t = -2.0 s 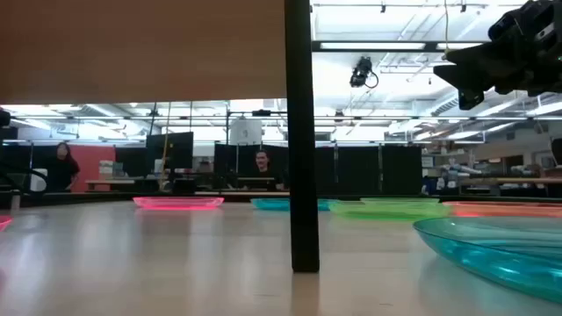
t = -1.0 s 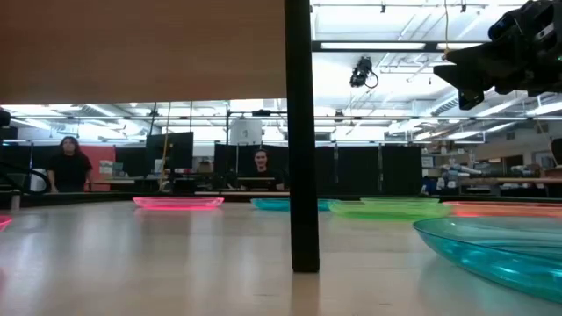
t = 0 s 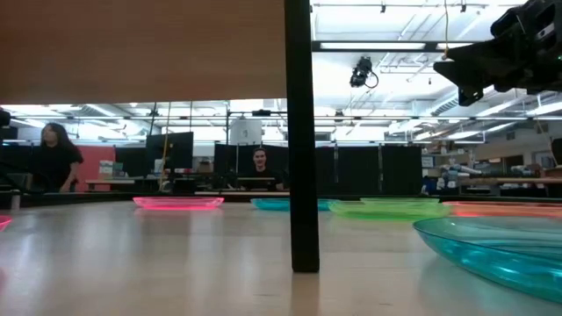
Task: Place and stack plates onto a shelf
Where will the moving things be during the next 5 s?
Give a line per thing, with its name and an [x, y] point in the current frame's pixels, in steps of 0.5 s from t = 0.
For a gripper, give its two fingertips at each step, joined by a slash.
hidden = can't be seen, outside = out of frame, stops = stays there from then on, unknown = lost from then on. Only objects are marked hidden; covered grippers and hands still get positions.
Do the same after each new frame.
robot's right gripper: [445, 56]/[433, 68] [449, 52]/[436, 64] [448, 52]/[429, 71] [445, 33]/[426, 68] outside/[426, 32] [396, 45]/[396, 70] [380, 110]/[387, 127] [385, 165]/[393, 176] [396, 200]/[404, 207] [397, 206]/[403, 212] [398, 207]/[401, 210]

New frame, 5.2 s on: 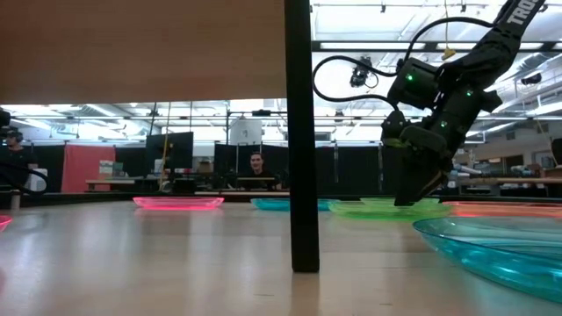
green translucent plate: [391, 211] [391, 211] [393, 209] [395, 205] [395, 205] [382, 190] [370, 169] [349, 97] hidden hidden hidden
robot's right gripper: [399, 207]/[401, 210] [400, 208]/[401, 210] [400, 209]/[401, 210] [400, 209]/[400, 209] [399, 209]/[399, 209] [392, 193]/[392, 193] [381, 156]/[381, 156] [366, 103]/[366, 104] [348, 30]/[348, 30] outside [255, 1]/[255, 1]

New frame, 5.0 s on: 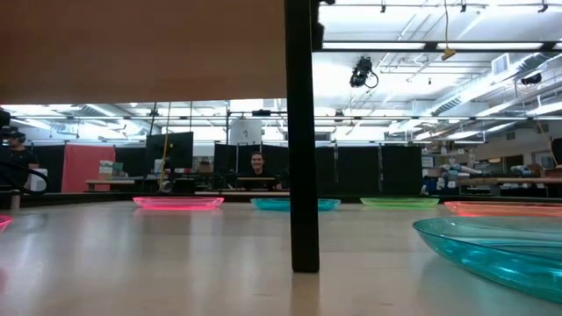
robot's left gripper: [155, 83]/[152, 78] [155, 85]/[152, 81] [155, 88]/[152, 84] [155, 88]/[152, 84] [155, 88]/[152, 84] [155, 88]/[152, 84] [155, 88]/[152, 84] [154, 90]/[152, 84] [154, 94]/[153, 88] [158, 85]/[160, 78] [181, 84]/[186, 79]
robot's right gripper: [255, 1]/[255, 1] [230, 19]/[230, 20] [232, 33]/[233, 33] [236, 38]/[236, 39] [235, 35]/[236, 39] [235, 35]/[236, 39] [234, 29]/[236, 43] [223, 13]/[227, 32] outside outside outside/[292, 9]

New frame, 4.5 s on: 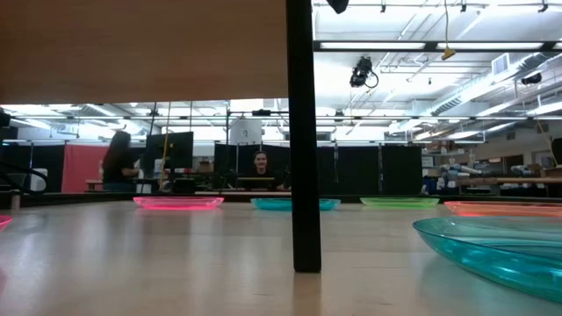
pink translucent plate: [178, 203] [178, 203] [178, 203] [178, 203] [178, 203] [178, 203] [178, 203] [180, 201] [183, 198] [205, 156] hidden
robot's left gripper: [158, 85]/[160, 78] [181, 84]/[186, 79] [180, 137]/[186, 134] [171, 175]/[177, 171] [166, 193]/[173, 189] [162, 204]/[169, 201] [162, 210]/[169, 208] [162, 210]/[164, 210] [168, 196]/[168, 196] [189, 152]/[189, 152] [197, 93]/[197, 93]
robot's right gripper: outside outside/[292, 9] [315, 23]/[313, 33] [327, 31]/[325, 40] [329, 24]/[326, 35] [329, 25]/[326, 35] [329, 25]/[326, 35] [330, 25]/[327, 35] [344, 39]/[341, 48] [362, 73]/[361, 81] [371, 103]/[371, 110]

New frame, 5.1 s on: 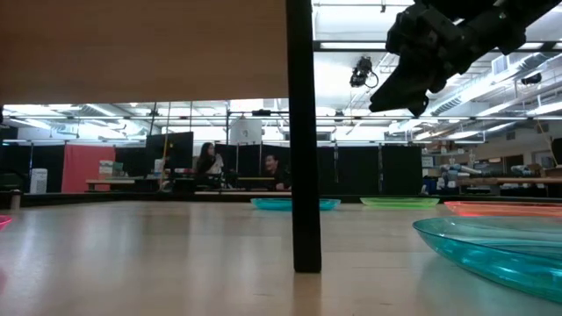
robot's left gripper: [199, 79]/[199, 79] [181, 7]/[181, 7] outside [15, 9]/[15, 9] outside outside outside outside outside [21, 67]/[28, 54] [90, 29]/[92, 6]

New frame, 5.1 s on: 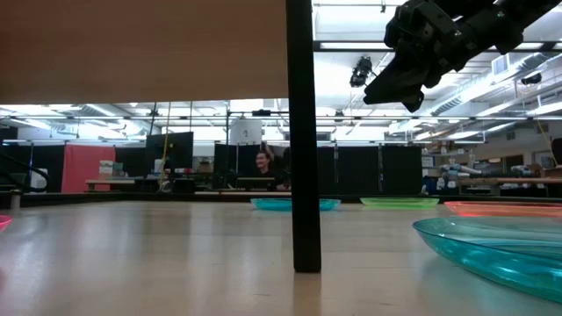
robot's left gripper: [97, 25]/[98, 1] outside outside outside outside outside outside outside outside outside outside

